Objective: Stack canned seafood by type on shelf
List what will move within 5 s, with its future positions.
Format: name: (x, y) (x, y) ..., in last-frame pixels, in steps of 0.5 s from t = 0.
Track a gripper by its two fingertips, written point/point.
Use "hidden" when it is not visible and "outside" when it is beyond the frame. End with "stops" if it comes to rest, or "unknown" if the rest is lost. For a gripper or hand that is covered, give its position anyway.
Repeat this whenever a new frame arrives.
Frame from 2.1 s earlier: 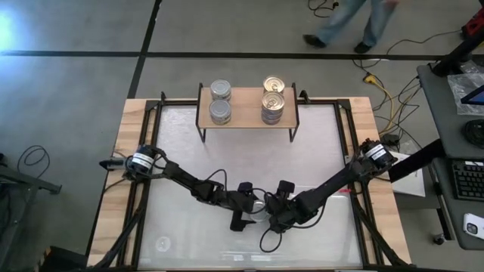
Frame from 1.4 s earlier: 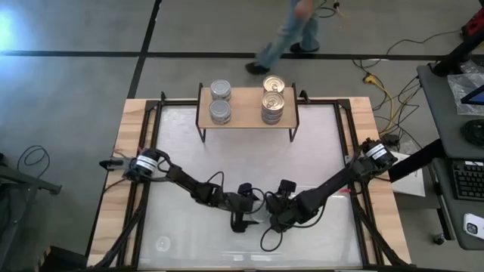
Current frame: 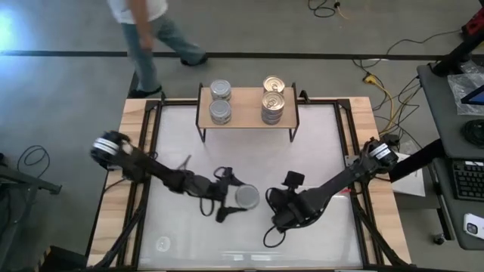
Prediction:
silver seafood can: (247, 197) (233, 163) (220, 129) (214, 106) (216, 101) stops
robot's left gripper: (251, 189)/(249, 209) (229, 156)/(229, 178) (216, 116)/(220, 137) (211, 93)/(215, 111) (217, 97)/(220, 114) stops
robot's right gripper: (278, 198)/(282, 184) (251, 190)/(253, 173) (228, 158)/(229, 141) (209, 110)/(216, 93) (209, 98)/(214, 87) (209, 102)/(215, 91) (210, 104)/(217, 93) stops

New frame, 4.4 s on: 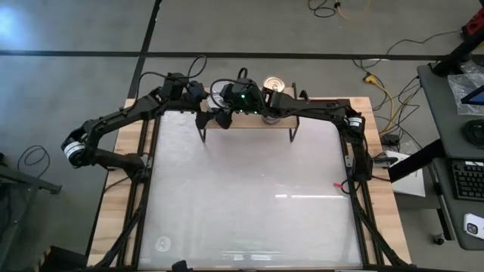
robot's right gripper: (212, 108)/(219, 95) (212, 108)/(219, 95) (213, 109)/(220, 97) (213, 108)/(220, 95) (214, 108)/(221, 95) (215, 106)/(222, 92) (216, 106)/(224, 92) (217, 102)/(224, 88) (224, 100)/(231, 84) (217, 100)/(224, 84) (217, 103)/(224, 88)

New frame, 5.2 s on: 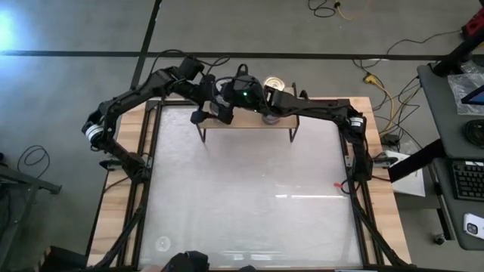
robot's left gripper: (222, 99)/(218, 117) (220, 95)/(216, 114) (221, 89)/(217, 109) (220, 92)/(215, 111) (222, 96)/(218, 114) (220, 95)/(217, 112) (218, 95)/(214, 112) (215, 95)/(209, 113) (211, 96)/(207, 114) stops
robot's right gripper: (214, 101)/(221, 86) (212, 104)/(219, 89) (212, 99)/(219, 84) (213, 100)/(220, 86) (215, 102)/(222, 89) (216, 104)/(223, 91) (218, 108)/(225, 95) (215, 103)/(223, 90) (228, 94)/(236, 80) (230, 96)/(238, 82) (234, 88)/(243, 75)

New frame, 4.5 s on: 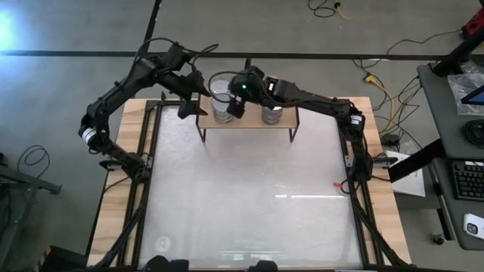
robot's left gripper: (210, 97)/(207, 114) (210, 98)/(208, 115) (209, 101)/(207, 118) (211, 97)/(210, 113) (212, 85)/(212, 103) (204, 60)/(214, 77) (213, 70)/(219, 85) (215, 77)/(221, 91) (216, 79)/(221, 93) (214, 76)/(219, 91) (213, 65)/(218, 81)
robot's right gripper: (230, 96)/(238, 82) (234, 88)/(243, 75) (232, 97)/(240, 84) (234, 100)/(241, 87) (232, 105)/(239, 91) (240, 102)/(247, 89) (243, 104)/(250, 92) (245, 107)/(252, 94) (246, 107)/(252, 95) (245, 109)/(252, 97) (247, 113)/(252, 101)

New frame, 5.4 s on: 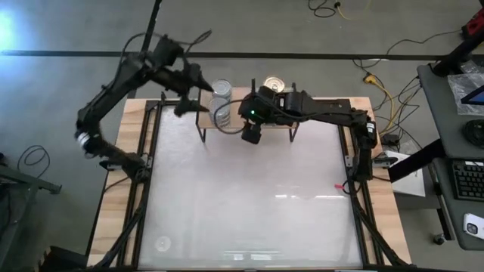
robot's left gripper: (214, 91)/(209, 109) (207, 128)/(209, 146) (213, 132)/(217, 150) (217, 131)/(223, 148) (221, 128)/(228, 145) (222, 126)/(229, 144) (220, 122)/(229, 139) (220, 128)/(227, 147) (203, 140)/(206, 162) (195, 139)/(198, 160) (203, 149)/(202, 170)
robot's right gripper: (245, 121)/(250, 108) (256, 142)/(261, 130) (257, 146)/(262, 133) (258, 146)/(262, 134) (257, 147)/(263, 134) (257, 146)/(262, 134) (257, 148)/(262, 135) (257, 148)/(262, 135) (240, 151)/(243, 139) (228, 157)/(229, 145) (261, 149)/(263, 137)

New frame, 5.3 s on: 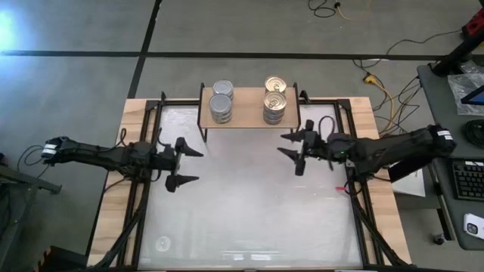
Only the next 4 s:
robot's left gripper: (204, 156)/(200, 177) (201, 158)/(196, 180) (196, 159)/(191, 180) (191, 160)/(184, 182) (192, 157)/(187, 178) stops
robot's right gripper: (276, 147)/(279, 137) (291, 145)/(293, 135) (296, 153)/(297, 147) (308, 152)/(308, 151) (304, 160)/(304, 160) stops

